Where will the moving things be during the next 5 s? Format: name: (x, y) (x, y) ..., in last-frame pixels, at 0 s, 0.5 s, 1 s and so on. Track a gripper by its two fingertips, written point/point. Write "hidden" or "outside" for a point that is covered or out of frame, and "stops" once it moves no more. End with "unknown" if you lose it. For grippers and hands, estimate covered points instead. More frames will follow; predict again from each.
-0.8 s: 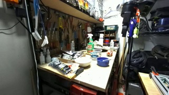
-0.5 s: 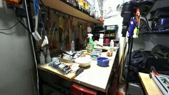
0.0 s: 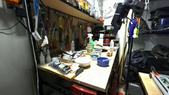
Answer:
translucent blue cup: (94, 56) (94, 56) (94, 56) (94, 56) (94, 56) (94, 56) (94, 56) (94, 56) (93, 55) (91, 52) (90, 50)
gripper: (114, 36)/(111, 34) (107, 41)/(101, 43) (106, 41)/(100, 43) (101, 45)/(97, 49) (101, 46)/(97, 49) (99, 47)/(94, 50) (96, 51)/(90, 53) (94, 53)/(89, 55) (92, 55)/(91, 55) (91, 52)/(90, 53) (89, 48)/(88, 48)

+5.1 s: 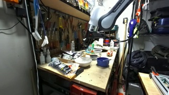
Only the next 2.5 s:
translucent blue cup: (89, 50) (84, 50) (85, 53) (85, 57) (85, 60) (83, 60)
gripper: (87, 48)/(86, 48) (81, 47)/(81, 47) (84, 51)/(83, 52) (84, 55)/(83, 56) (84, 58)/(83, 59) (85, 56)/(80, 58)

